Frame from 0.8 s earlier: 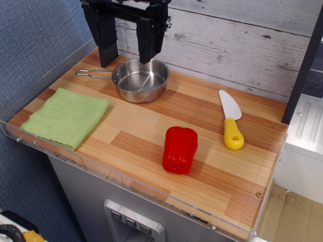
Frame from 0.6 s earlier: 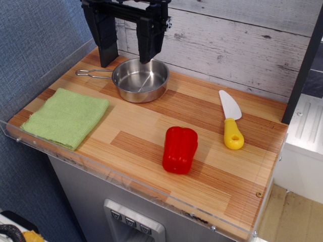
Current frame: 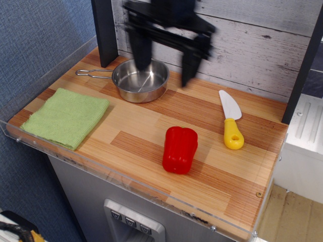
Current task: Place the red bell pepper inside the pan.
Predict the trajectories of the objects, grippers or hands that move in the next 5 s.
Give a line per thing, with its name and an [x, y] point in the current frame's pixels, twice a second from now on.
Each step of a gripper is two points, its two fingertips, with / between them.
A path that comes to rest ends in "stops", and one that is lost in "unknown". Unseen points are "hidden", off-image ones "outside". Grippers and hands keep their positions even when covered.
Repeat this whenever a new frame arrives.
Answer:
red bell pepper: [180, 150] [180, 150] [180, 150] [180, 150] [181, 150] [185, 151] [195, 150] [189, 142] [179, 101] [154, 73] [133, 76]
black robot gripper: [142, 71]/[184, 86] [165, 101]/[209, 119] [169, 128]/[211, 149] [150, 145]/[190, 164] [147, 154]/[187, 171] [161, 161]/[200, 175] [173, 175]/[205, 187] [166, 166]/[198, 178] [157, 124]/[189, 133] [135, 95]/[164, 101] [117, 98]/[143, 102]

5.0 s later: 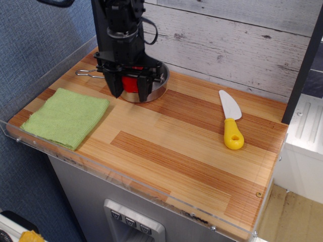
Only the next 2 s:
red bell pepper: [133, 76] [127, 70] [133, 72] [144, 79] [144, 79]
black robot gripper: [117, 98]/[143, 102] [109, 89]/[138, 92] [105, 83]/[137, 85] [122, 59]/[157, 65] [155, 37]/[193, 48]

